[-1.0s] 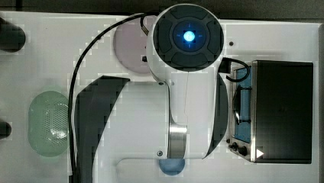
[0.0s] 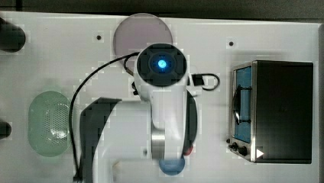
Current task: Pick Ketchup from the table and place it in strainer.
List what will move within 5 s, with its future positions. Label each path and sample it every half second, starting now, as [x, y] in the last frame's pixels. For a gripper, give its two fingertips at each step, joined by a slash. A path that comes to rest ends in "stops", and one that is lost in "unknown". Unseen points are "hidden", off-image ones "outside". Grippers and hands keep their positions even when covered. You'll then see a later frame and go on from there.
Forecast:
red ketchup bottle: hidden hidden [152, 105] [152, 105] [151, 105] [148, 102] hidden [85, 109] [57, 126] [56, 125] [58, 123]
gripper: [171, 110]/[146, 93] [170, 105]/[145, 103] [169, 95]/[146, 97] [166, 104]/[146, 106] [162, 104]/[148, 106] [160, 102]/[143, 105] [139, 90]/[118, 93] [90, 112]/[70, 113] [52, 129]/[32, 127] [56, 131]/[31, 128] [77, 128]/[53, 122]

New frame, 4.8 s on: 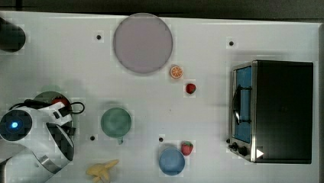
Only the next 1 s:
gripper: [67, 130]/[43, 125] [96, 114]/[71, 103] [162, 115]/[141, 91]

